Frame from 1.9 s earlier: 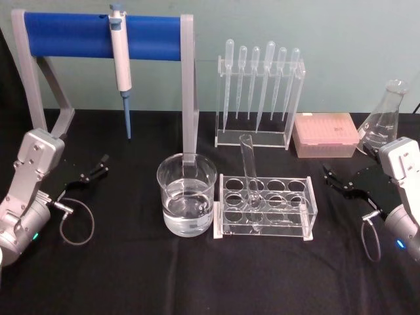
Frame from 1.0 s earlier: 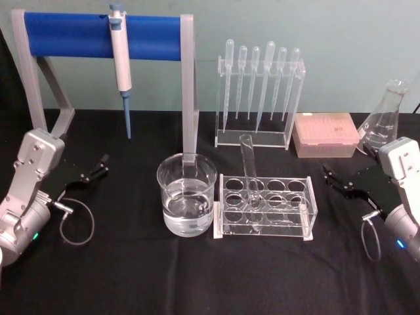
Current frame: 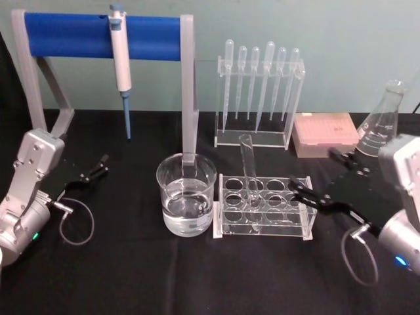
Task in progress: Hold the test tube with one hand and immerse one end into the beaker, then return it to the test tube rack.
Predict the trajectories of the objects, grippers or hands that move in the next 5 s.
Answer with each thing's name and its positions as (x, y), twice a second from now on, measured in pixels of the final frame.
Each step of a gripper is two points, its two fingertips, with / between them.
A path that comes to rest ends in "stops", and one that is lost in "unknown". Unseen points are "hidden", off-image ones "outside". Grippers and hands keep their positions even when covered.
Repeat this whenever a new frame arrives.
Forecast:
glass test tube: (251, 183) (251, 183) (251, 183) (251, 182) (251, 177) (256, 154) (258, 142) stops
robot's right gripper: (292, 182)/(328, 155) (239, 175)/(269, 148) (233, 177)/(260, 151) (233, 171)/(249, 155) (236, 161)/(243, 155) (246, 129)/(253, 123) (247, 122)/(255, 115) stops

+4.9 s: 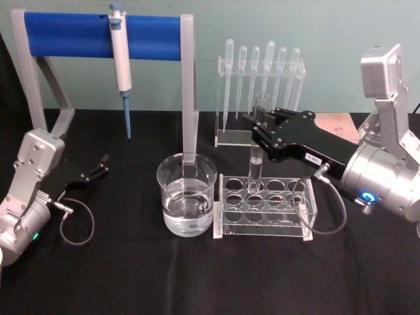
glass test tube: (258, 142) (258, 142) (258, 142) (258, 142) (256, 141) (227, 127) (190, 126) (190, 156) (190, 172) stops
robot's right gripper: (247, 123)/(254, 116) (247, 123)/(254, 116) (247, 122)/(254, 116) (247, 123)/(254, 116) (247, 123)/(254, 116) (216, 99)/(224, 92) (177, 107)/(184, 100) (178, 147)/(184, 140) (177, 153)/(184, 147) stops

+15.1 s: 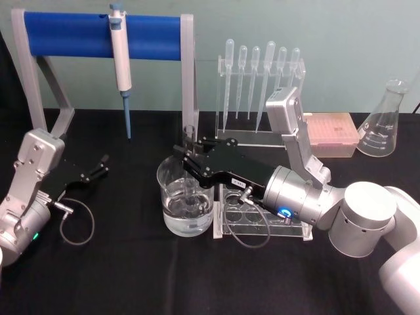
glass test tube: (190, 172) (188, 151) (204, 127) (233, 116) (246, 138) (259, 160) (256, 170) (253, 180) (249, 186) stops
robot's right gripper: (178, 153)/(184, 146) (175, 146)/(182, 139) (182, 98)/(190, 91) (244, 106)/(251, 98) (253, 139)/(260, 132) (249, 141)/(256, 134) (245, 152)/(252, 146) (242, 163)/(248, 156) (246, 179)/(264, 161) (312, 178)/(348, 159) (337, 183)/(379, 169)

